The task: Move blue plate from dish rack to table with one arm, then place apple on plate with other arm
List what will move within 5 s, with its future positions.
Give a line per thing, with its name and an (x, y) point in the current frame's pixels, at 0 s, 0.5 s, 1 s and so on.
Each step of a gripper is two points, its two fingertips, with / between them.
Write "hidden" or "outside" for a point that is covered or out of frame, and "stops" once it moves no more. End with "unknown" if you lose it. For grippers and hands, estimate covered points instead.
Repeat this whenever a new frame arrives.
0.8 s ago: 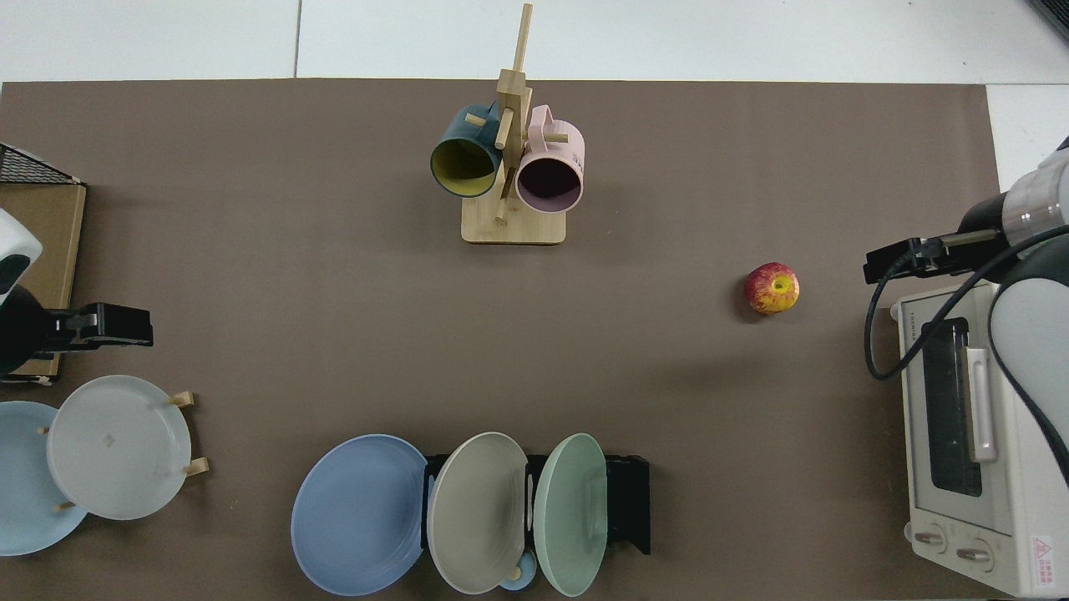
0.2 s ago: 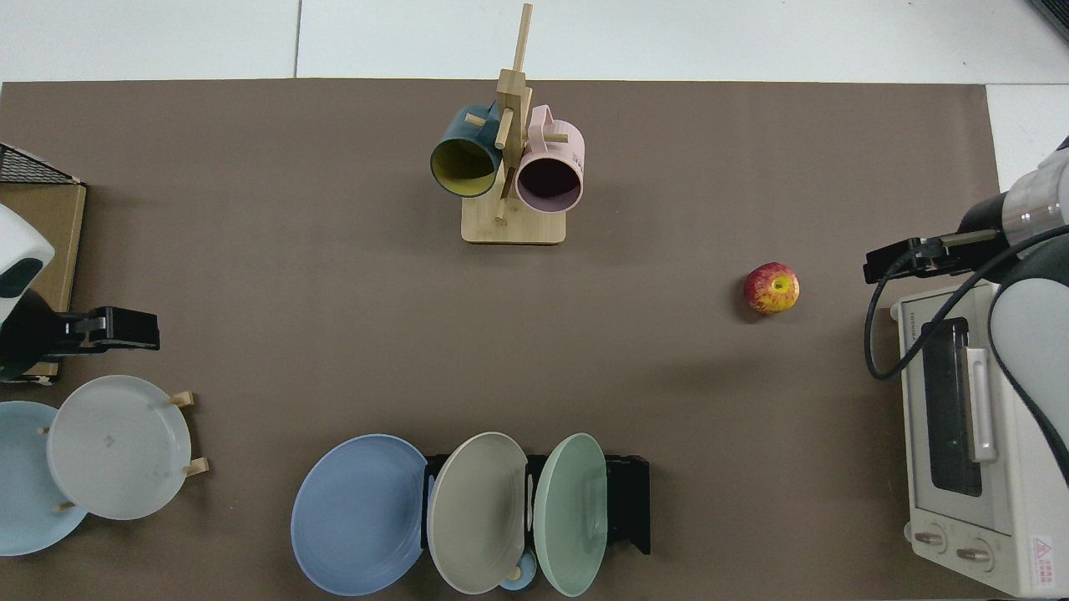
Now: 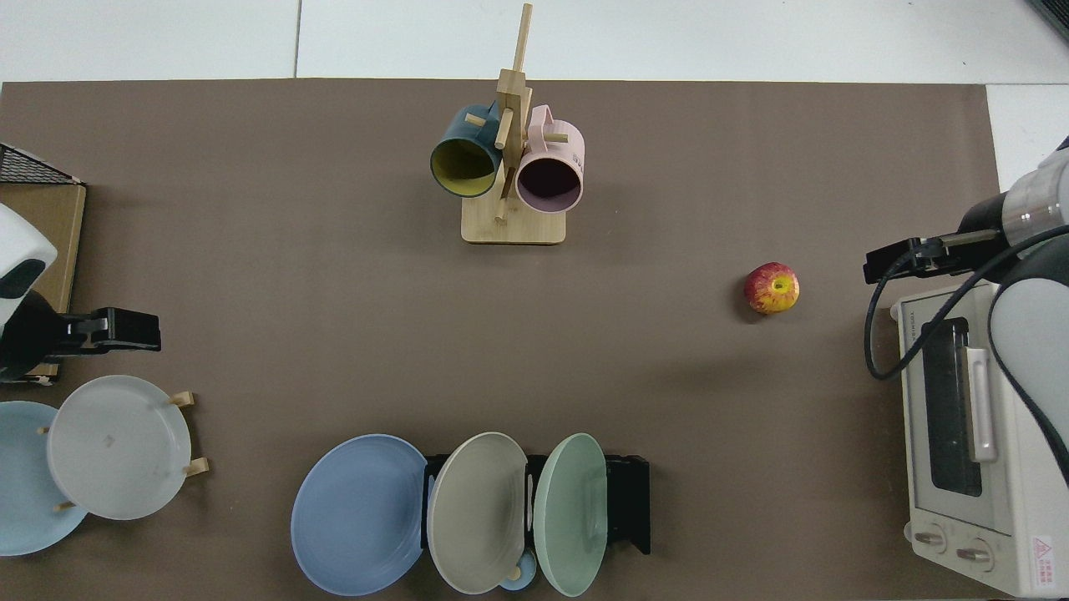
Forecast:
blue plate: (359, 514) (359, 514) (359, 514) (359, 514) (359, 514) (359, 514) (361, 510) (359, 481) (301, 424) (343, 349) (439, 312)
red apple: (772, 289) (772, 289) (772, 289) (772, 289) (772, 289) (772, 289) (770, 287) (777, 274) (822, 266) (844, 266) (857, 268)
robot's left gripper: (152, 342)/(59, 355) (148, 315)/(56, 328) (163, 341)/(58, 349) (278, 464)/(183, 474) (298, 479)/(216, 488) (325, 487)/(253, 492) (311, 482)/(274, 485) (296, 481)/(291, 481) (232, 427)/(227, 427) (201, 307)/(196, 308) (366, 311)/(362, 312)
robot's right gripper: (952, 267)/(873, 275) (952, 267)/(873, 275) (948, 270)/(870, 278) (880, 263)/(811, 270) (830, 272)/(768, 279) (803, 294)/(747, 300) (786, 303)/(747, 308) (794, 290)/(753, 296) (840, 282)/(793, 289) (878, 285)/(828, 291) (876, 287)/(827, 293)

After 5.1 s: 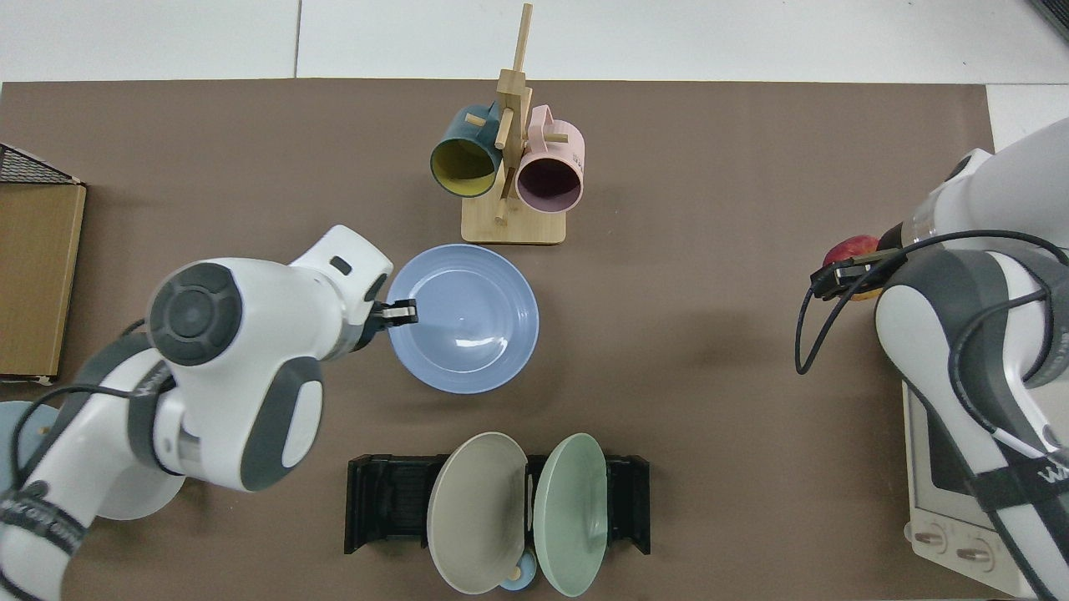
blue plate: (463, 319) (500, 329) (508, 335) stops
red apple: (857, 269) (849, 271) (830, 273) (784, 280) (756, 286) (647, 308) hidden hidden (513, 364) stops
robot's left gripper: (391, 317)/(387, 318) (439, 329)/(436, 329) (449, 339)/(445, 340) (462, 333)/(434, 338) (395, 312)/(330, 320) (234, 308)/(150, 317) (129, 323)/(36, 333) (133, 313)/(39, 322) (145, 316)/(52, 323) (151, 316)/(60, 323) (155, 299)/(64, 305)
robot's right gripper: (876, 288)/(826, 294) (871, 290)/(822, 296) (856, 293)/(808, 300) (803, 299)/(753, 305) (780, 304)/(731, 309) (669, 330)/(619, 329) (557, 365)/(513, 357) (534, 382)/(493, 372) (550, 364)/(489, 349) (663, 282)/(593, 282) (863, 246)/(783, 249)

